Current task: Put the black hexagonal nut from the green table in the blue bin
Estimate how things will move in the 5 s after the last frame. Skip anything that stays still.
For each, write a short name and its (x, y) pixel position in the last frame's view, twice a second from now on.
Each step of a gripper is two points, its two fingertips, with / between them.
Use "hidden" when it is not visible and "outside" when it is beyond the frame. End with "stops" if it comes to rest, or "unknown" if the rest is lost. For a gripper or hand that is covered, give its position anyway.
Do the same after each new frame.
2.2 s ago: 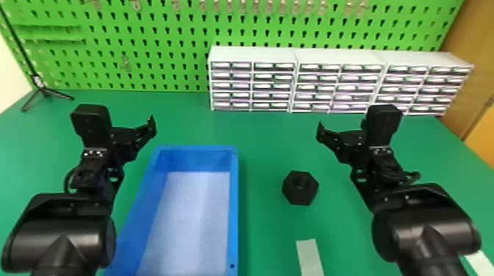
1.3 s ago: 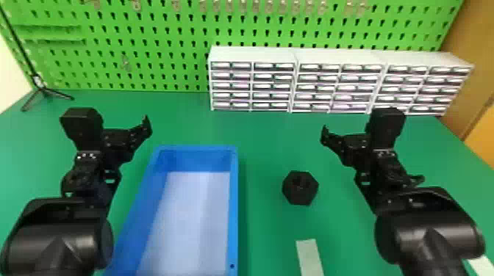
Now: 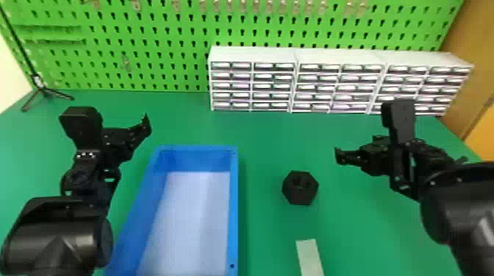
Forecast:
robot's right gripper: (336, 150)/(370, 140) (341, 171)/(371, 153) (333, 195)/(356, 171) (328, 203)/(349, 177) (330, 202)/(351, 176) (329, 201)/(350, 175) (310, 196)/(328, 170) (290, 206)/(305, 179) (285, 208)/(298, 182) (284, 209)/(295, 187) (287, 201)/(290, 194)

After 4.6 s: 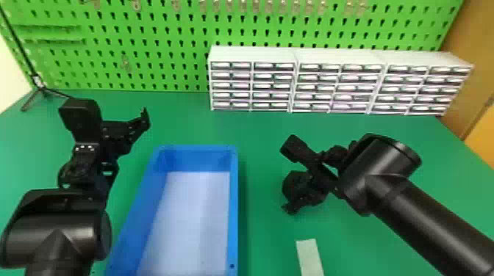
black hexagonal nut: (300, 188) (299, 185) (302, 176) (299, 143) (265, 125) (230, 134) (204, 154) (187, 171) (177, 192) (168, 223) (176, 228)
robot's right gripper: (284, 208)/(294, 190) (288, 200)/(291, 194) (292, 191)/(295, 185) (292, 153)/(296, 147) (252, 132)/(256, 125) (209, 147)/(213, 139) (182, 172)/(187, 164) (176, 190)/(180, 181) (175, 193)/(179, 184) (174, 201)/(187, 173) (174, 201)/(188, 172)

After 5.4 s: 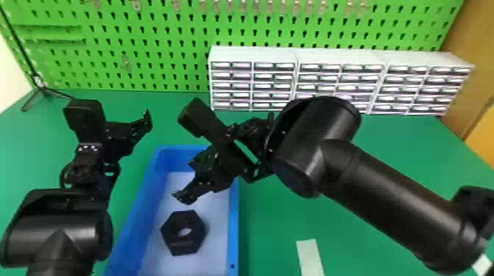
robot's left gripper: (101, 107)/(145, 110) (99, 109)/(143, 111) (95, 109)/(140, 111) (95, 109)/(140, 111) (97, 110)/(141, 112) (98, 111)/(142, 113) (98, 113)/(142, 114) (97, 116)/(142, 117) stops
robot's right gripper: (175, 196)/(189, 168) (209, 140)/(227, 120) (250, 108)/(271, 95) (279, 103)/(302, 94) (299, 105)/(323, 98) (306, 109)/(332, 104) (317, 112)/(345, 110) (322, 113)/(352, 113) stops

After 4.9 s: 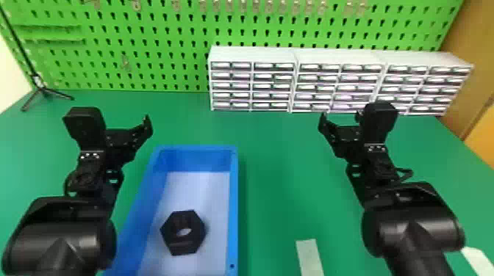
robot's left gripper: (100, 116)/(144, 116) (99, 122)/(143, 120) (100, 123)/(143, 121) (101, 123)/(144, 120) (102, 123)/(145, 121) (104, 124)/(147, 122) stops
robot's right gripper: (325, 113)/(355, 112) (324, 117)/(354, 115) (322, 119)/(352, 118) (321, 121)/(350, 119) stops

